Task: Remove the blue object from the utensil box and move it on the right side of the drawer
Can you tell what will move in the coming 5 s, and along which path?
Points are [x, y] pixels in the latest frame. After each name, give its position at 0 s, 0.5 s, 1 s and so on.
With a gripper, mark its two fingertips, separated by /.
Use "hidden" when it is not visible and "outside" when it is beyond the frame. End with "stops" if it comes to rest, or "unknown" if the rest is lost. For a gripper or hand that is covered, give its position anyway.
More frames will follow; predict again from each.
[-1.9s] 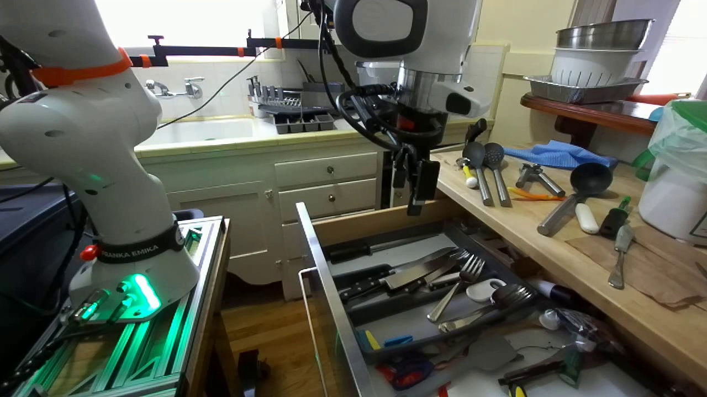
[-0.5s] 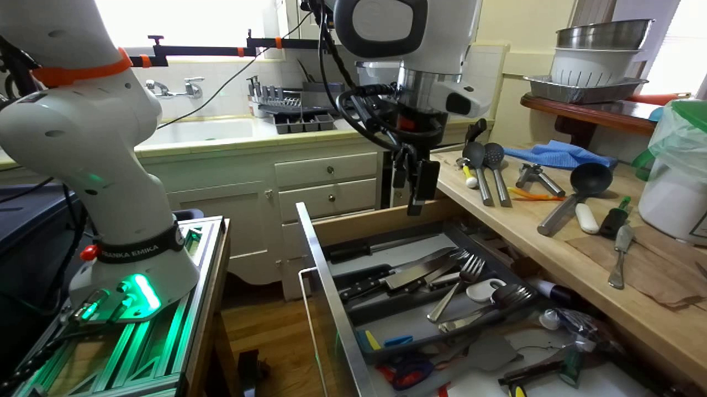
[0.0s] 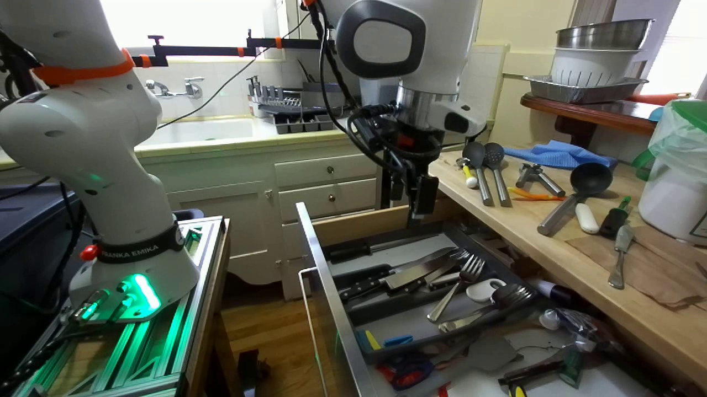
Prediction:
small blue plastic utensil: [399, 342] [399, 342] [399, 342] [399, 342] [399, 342] [399, 342] [399, 342] [399, 342] [405, 314] [428, 294] hidden
gripper: [411, 227]/[396, 201] [416, 268]/[401, 239] [414, 308]/[399, 275] [409, 326]/[396, 297] [410, 331]/[404, 317] [414, 342]/[406, 326] [411, 345]/[403, 329] [403, 342]/[401, 338] [408, 319]/[406, 315] [444, 298]/[442, 294] [463, 351]/[460, 330]

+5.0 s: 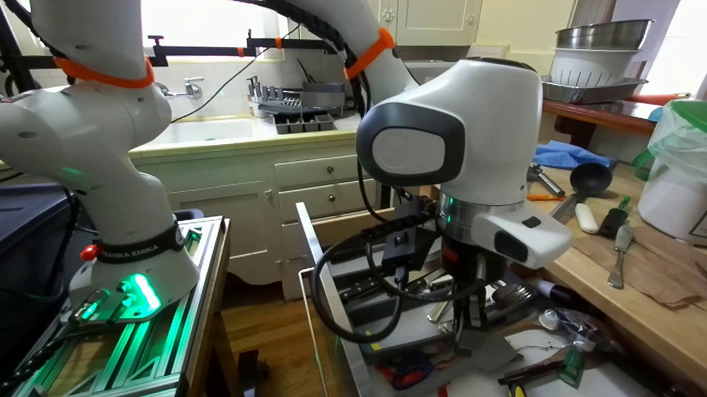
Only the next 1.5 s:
gripper: [463, 351]/[460, 330] [434, 325]/[431, 285] [422, 272]/[415, 239] [447, 227]/[423, 202]

